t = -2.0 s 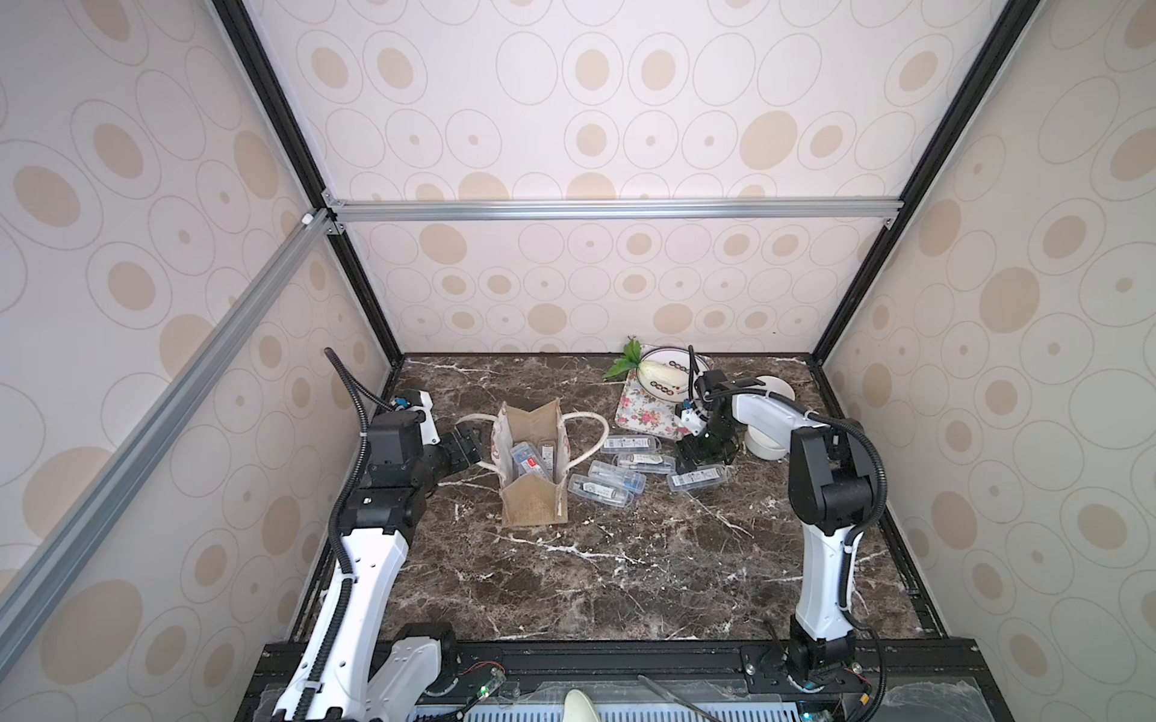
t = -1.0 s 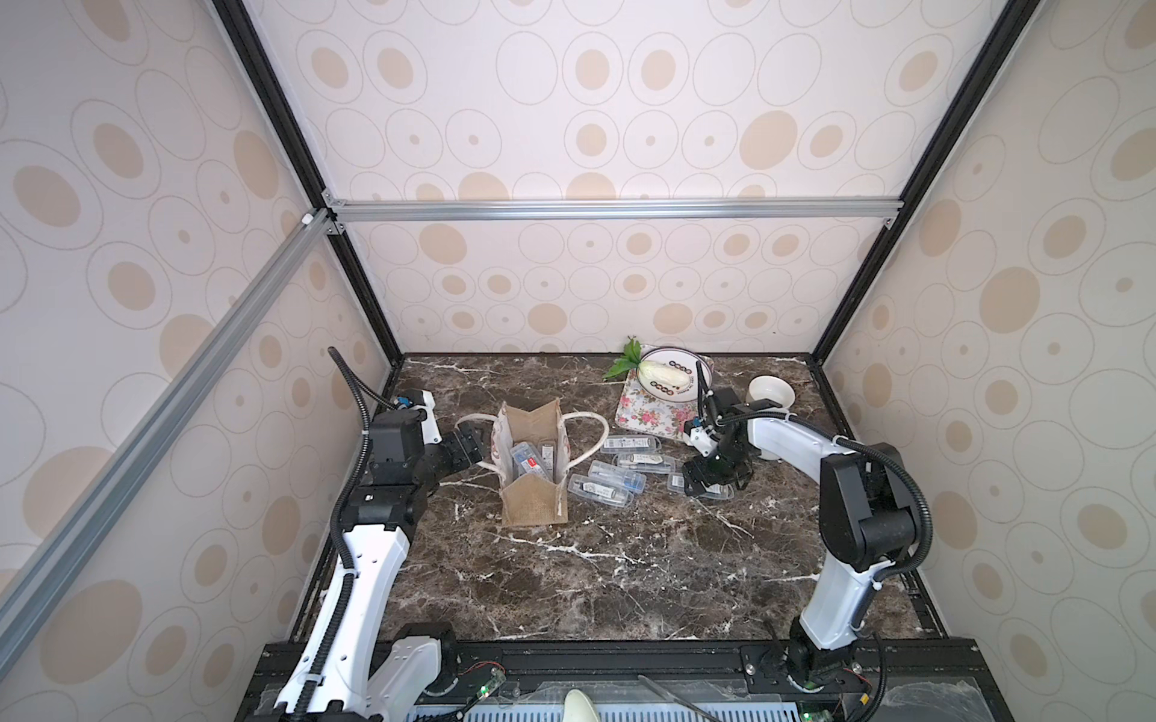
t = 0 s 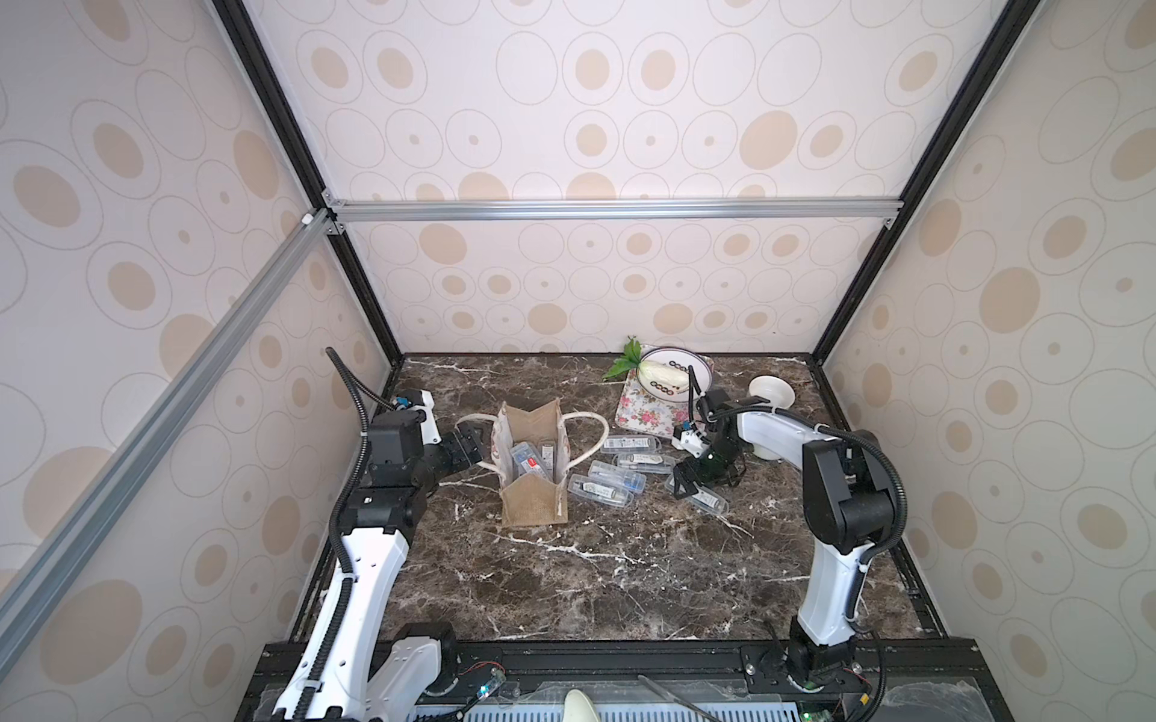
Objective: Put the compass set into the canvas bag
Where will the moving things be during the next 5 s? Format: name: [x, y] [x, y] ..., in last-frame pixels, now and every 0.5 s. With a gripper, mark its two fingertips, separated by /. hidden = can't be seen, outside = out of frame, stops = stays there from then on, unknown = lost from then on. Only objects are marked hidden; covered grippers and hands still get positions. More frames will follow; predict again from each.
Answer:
clear compass set case with white label: [699, 495] [695, 502] [695, 502] [699, 479] [695, 449] [583, 428] [535, 436] [531, 449] [532, 455] stops
right gripper: [677, 498]/[697, 486] [679, 504]/[704, 495] [683, 504]/[703, 495] [688, 482]/[708, 473] [685, 455]/[704, 446] [578, 443]/[598, 431] [530, 449]/[550, 436] [524, 461]/[544, 449] [525, 466]/[545, 454] [522, 467]/[549, 451] [533, 442]/[558, 426]

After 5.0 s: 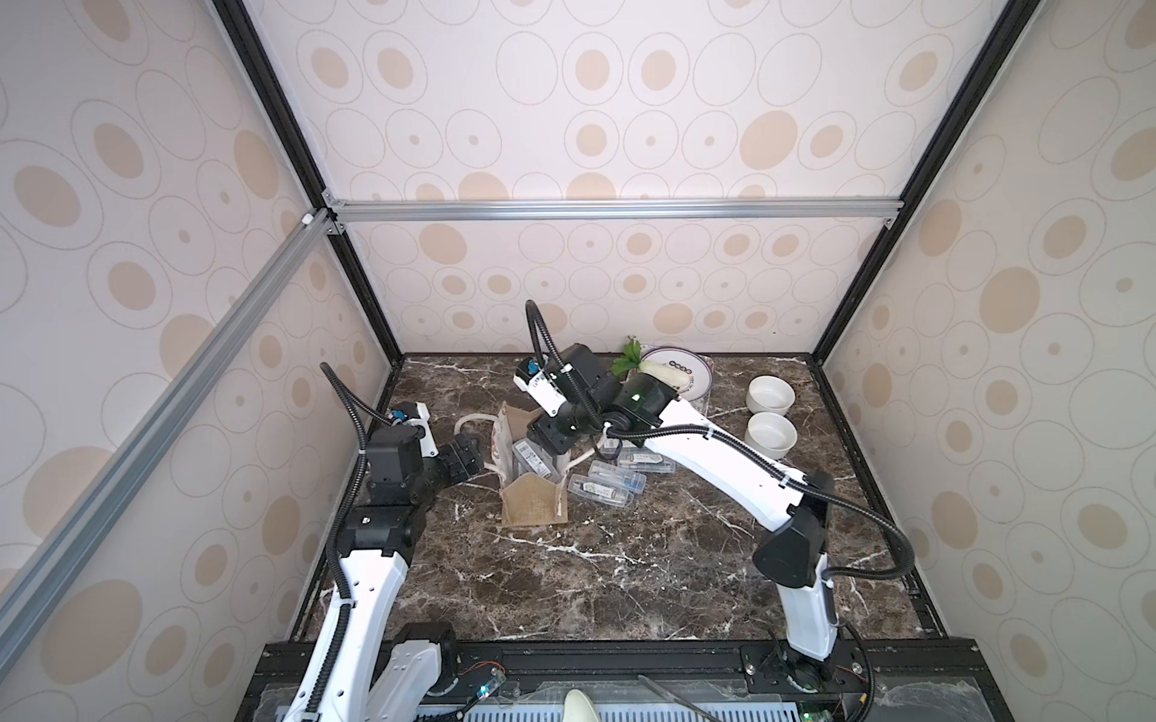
clear compass set case with white label: [598, 491] [598, 491] [598, 491] [598, 491] [598, 491] [599, 491] [612, 501] [623, 509] [625, 509] [625, 509] [639, 514]
right gripper: [533, 442]/[558, 426] [634, 469]/[656, 453] [630, 516]/[650, 500] [612, 518]/[630, 502] [608, 510]/[625, 494] [605, 507]/[621, 491] [617, 516]/[632, 500] [623, 523]/[638, 507] [614, 516]/[629, 502] [614, 516]/[629, 502] [629, 522]/[643, 507]

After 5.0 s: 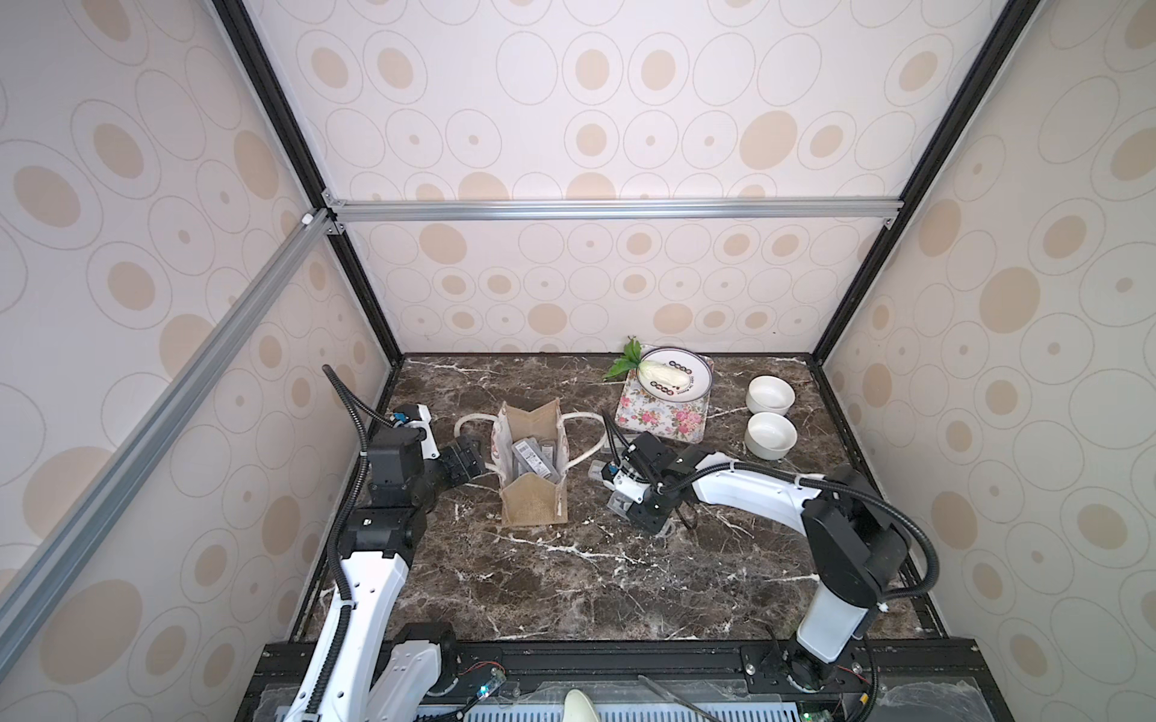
clear compass set case with white label: [639, 514] [653, 460] [612, 429] [534, 434] [530, 441] [530, 447] [531, 453] stops
right gripper: [629, 522]/[643, 507] [643, 473]/[661, 459] [605, 445]/[625, 430] [529, 448]/[549, 434] [522, 452]/[543, 439] [522, 458]/[544, 444] [522, 464]/[546, 449] [564, 446]/[587, 430] [663, 471]/[685, 457] [636, 484]/[656, 471] [619, 484]/[636, 469]

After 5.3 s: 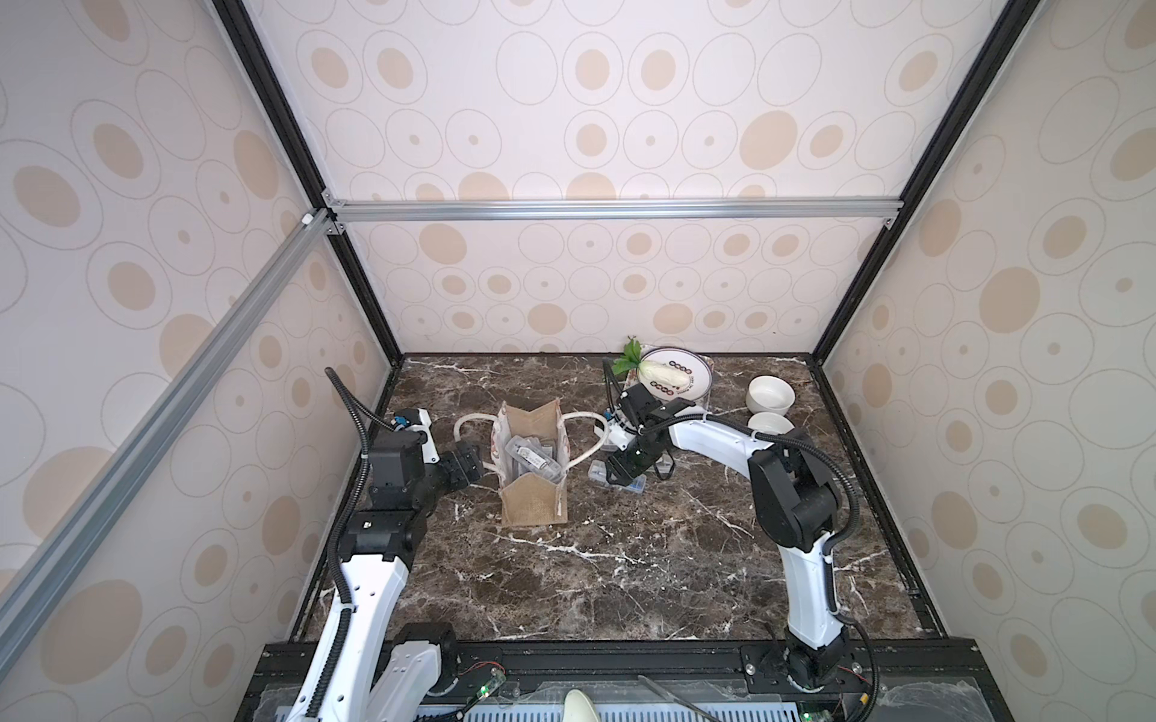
clear case with blue compass set: [616, 477] [612, 480] [614, 478] [624, 483] [652, 477] [645, 433] [572, 419] [529, 431] [531, 444] [536, 452] [538, 455]
right gripper: [609, 484]/[625, 467] [603, 487]/[623, 473] [603, 484]/[621, 471] [612, 487]/[630, 474] [641, 481]/[659, 468] [635, 443]/[654, 430] [565, 430]/[585, 418] [522, 440]/[542, 427] [520, 449]/[540, 437] [522, 456]/[542, 443] [523, 459]/[546, 445]

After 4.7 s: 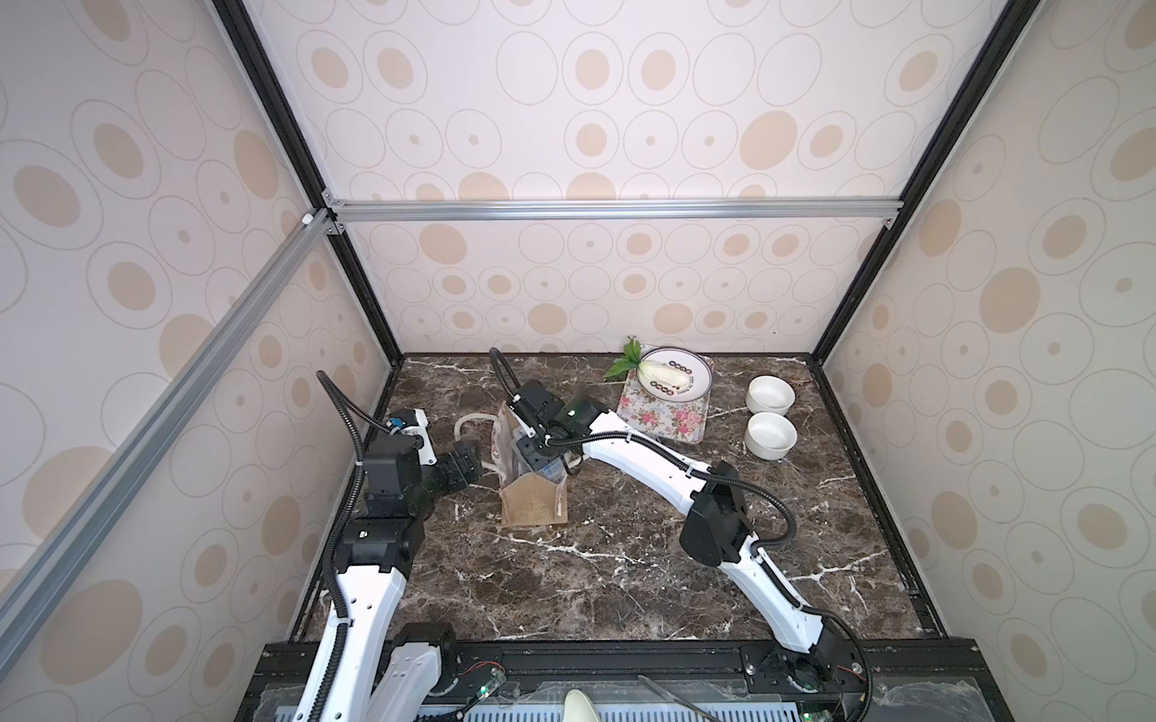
right gripper: [524, 458]/[544, 446] [522, 460]/[547, 444] [520, 439]/[547, 424] [571, 436]/[597, 421] [660, 447]/[684, 434] [647, 463]/[668, 450] [634, 464]/[653, 452] [630, 467]/[648, 453] [633, 476]/[652, 462] stops

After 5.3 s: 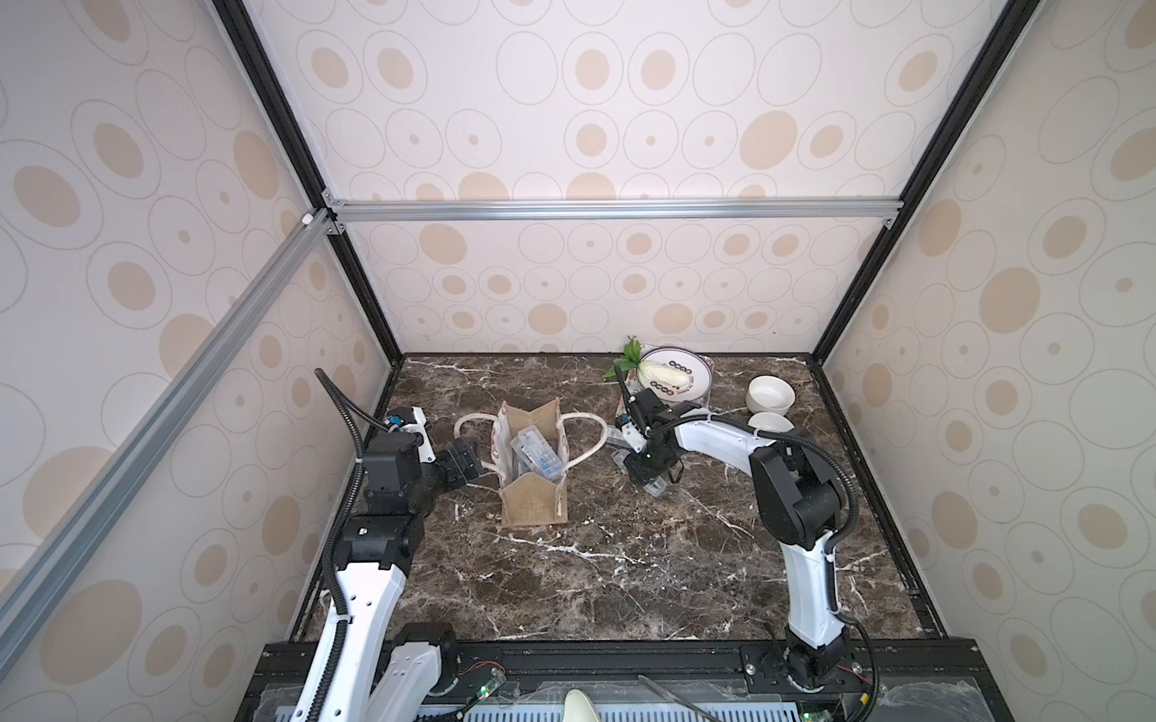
clear compass set case with white label: [639, 471] [642, 473] [661, 465] [644, 437] [547, 412] [530, 432] [522, 448] [521, 455] stops
right gripper: [630, 477]/[647, 464] [632, 479]/[649, 466] [649, 470]/[668, 458] [636, 445]/[656, 434] [546, 430]/[565, 417] [526, 446]/[546, 433] [517, 457]/[536, 444] [514, 461]/[538, 447] [556, 433]/[581, 419] [607, 424]/[630, 410] [630, 435]/[652, 422]

